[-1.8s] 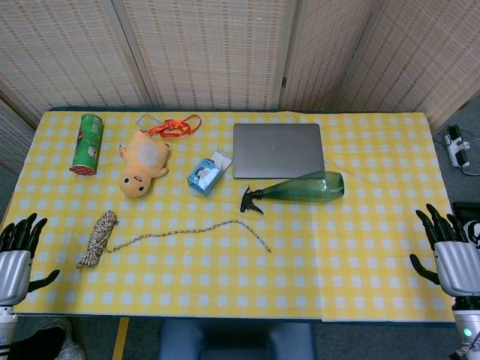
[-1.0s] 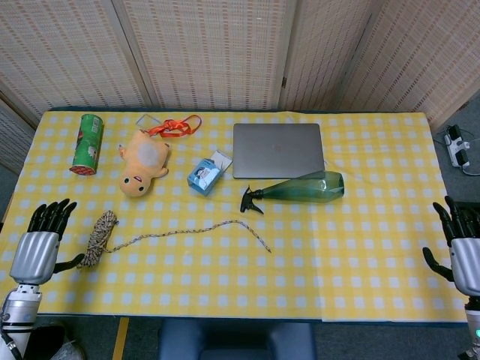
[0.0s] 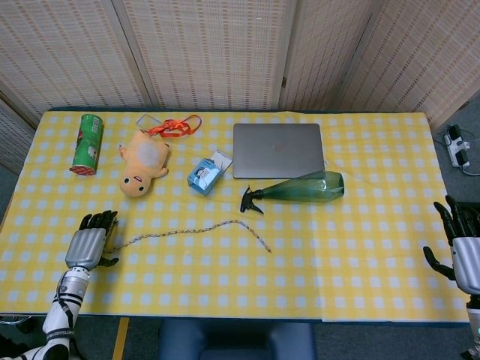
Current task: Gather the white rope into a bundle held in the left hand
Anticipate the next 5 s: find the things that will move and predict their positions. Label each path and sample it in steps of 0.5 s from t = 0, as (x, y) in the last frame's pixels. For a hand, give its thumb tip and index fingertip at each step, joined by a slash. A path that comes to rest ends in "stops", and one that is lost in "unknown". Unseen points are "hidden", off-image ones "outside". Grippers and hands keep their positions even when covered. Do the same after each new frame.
white speckled rope: (124, 237) (124, 237) (125, 236) (126, 235) (132, 227) (147, 223) (152, 224) (154, 226) stops
left robot hand: (118, 259)/(116, 212) (107, 259)/(99, 218) (102, 251)/(97, 227) (99, 246)/(94, 229) (104, 236)/(102, 218) (122, 229)/(123, 212) (127, 232)/(129, 214) (129, 235)/(131, 216) stops
right robot hand: (425, 247)/(435, 202) (425, 247)/(435, 202) (425, 247)/(435, 202) (423, 247)/(433, 202) (403, 241)/(407, 196) (331, 240)/(324, 209) (280, 241)/(275, 224) (265, 243)/(261, 229) (262, 244)/(259, 232) stops

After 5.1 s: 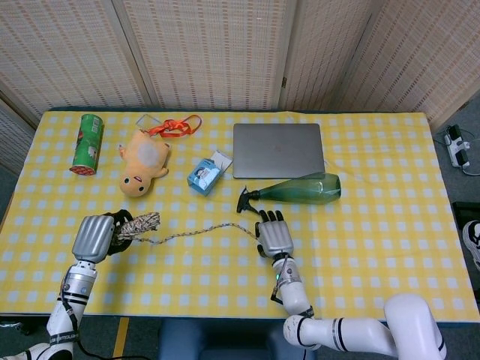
white speckled rope: (154, 228) (153, 229) (153, 229) (158, 222) (174, 220) (204, 232) (208, 230) (184, 208) (164, 188) (154, 179) (164, 186)
left robot hand: (131, 236)/(133, 219) (130, 237)/(131, 220) (130, 237)/(131, 220) (137, 228)/(139, 208) (159, 225)/(164, 202) (195, 242)/(208, 210) (199, 246)/(210, 215) (176, 225)/(178, 191) (155, 204)/(152, 168) (144, 191)/(141, 156) (156, 198)/(155, 166)
right robot hand: (259, 246)/(257, 236) (261, 242)/(260, 238) (262, 241)/(261, 238) (258, 238)/(256, 234) (240, 232)/(237, 226) (205, 214)/(202, 204) (225, 184)/(223, 178) (266, 190)/(263, 185) (281, 213)/(278, 208) (270, 245)/(267, 241) (233, 255)/(228, 251)

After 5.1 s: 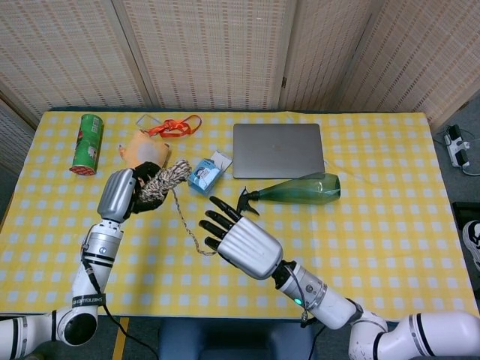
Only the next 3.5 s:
white speckled rope: (168, 189) (179, 205) (192, 216) (195, 220) (185, 212) (168, 192) (161, 186) (151, 182)
left robot hand: (161, 201)/(161, 170) (176, 217)/(179, 187) (187, 233)/(191, 199) (188, 241)/(195, 204) (175, 235)/(185, 194) (165, 213)/(163, 174) (161, 202)/(156, 167) (154, 198)/(149, 165)
right robot hand: (220, 254)/(215, 250) (203, 223)/(199, 218) (207, 193)/(203, 189) (229, 177)/(226, 172) (247, 189)/(243, 184) (247, 208)/(242, 204) (245, 217)/(241, 213) (260, 216)/(244, 183)

